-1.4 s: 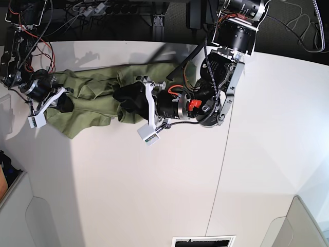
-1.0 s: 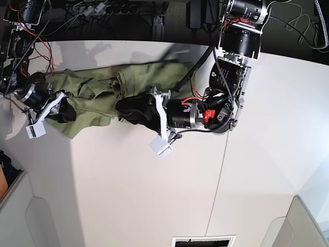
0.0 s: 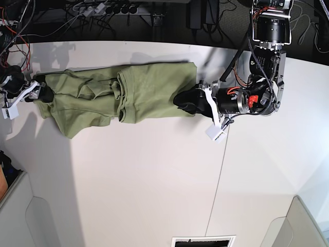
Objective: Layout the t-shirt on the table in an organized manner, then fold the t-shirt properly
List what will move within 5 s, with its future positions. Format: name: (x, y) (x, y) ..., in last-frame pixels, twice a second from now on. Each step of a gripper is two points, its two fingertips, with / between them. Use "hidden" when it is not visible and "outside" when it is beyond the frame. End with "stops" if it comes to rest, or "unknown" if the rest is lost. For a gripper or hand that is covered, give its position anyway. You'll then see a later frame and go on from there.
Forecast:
olive green t-shirt: (116, 95) (116, 95) (109, 100) (120, 98) (136, 95) (148, 93) (147, 92) (149, 90) (150, 89) (152, 84) (153, 82)
robot's left gripper: (183, 109)/(174, 102) (191, 117)/(182, 111) (219, 111)/(210, 106) (190, 93)/(180, 86) (185, 91)/(175, 84) (185, 93)/(176, 86) (185, 93)/(176, 86) (220, 108)/(214, 104) (179, 87)/(173, 78) (168, 86)/(162, 78) (180, 87)/(174, 80)
robot's right gripper: (48, 105)/(33, 103) (53, 99)/(50, 99) (42, 110)/(41, 110) (74, 131)/(73, 131) (150, 107)/(149, 107) (165, 79)/(164, 80) (175, 76)/(162, 89) (150, 115)/(150, 115) (126, 145)/(126, 145) (144, 128)/(144, 128) (144, 124)/(144, 124)

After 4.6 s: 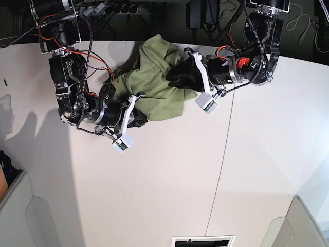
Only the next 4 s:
olive green t-shirt: (153, 83) (153, 82) (160, 82) (167, 88) (167, 89) (165, 89) (168, 89) (169, 92) (167, 96)
robot's left gripper: (171, 83)/(165, 77) (182, 91)/(176, 85) (167, 115)/(162, 111) (159, 146)/(154, 140) (179, 105)/(175, 97) (185, 102)/(180, 96) (164, 119)/(158, 113) (180, 133)/(175, 127) (213, 90)/(208, 82)
robot's right gripper: (144, 128)/(144, 128) (144, 123)/(144, 123) (147, 105)/(147, 105) (131, 114)/(131, 114) (145, 116)/(145, 116) (150, 106)/(150, 106) (160, 85)/(160, 85) (138, 102)/(137, 102) (107, 72)/(107, 72)

